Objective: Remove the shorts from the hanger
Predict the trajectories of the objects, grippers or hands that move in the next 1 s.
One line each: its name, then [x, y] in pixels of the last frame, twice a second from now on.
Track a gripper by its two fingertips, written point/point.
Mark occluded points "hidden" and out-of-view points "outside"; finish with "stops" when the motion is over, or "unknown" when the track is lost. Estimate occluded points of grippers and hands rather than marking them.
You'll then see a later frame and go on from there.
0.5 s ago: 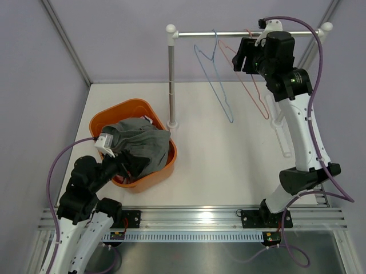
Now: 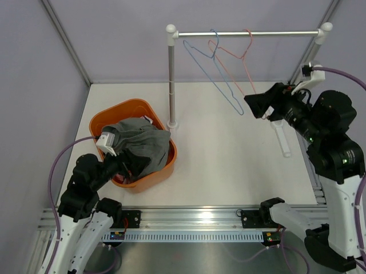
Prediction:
robot's right gripper: [245, 96]/[262, 95] [213, 158]/[228, 151] [214, 155]/[228, 150]

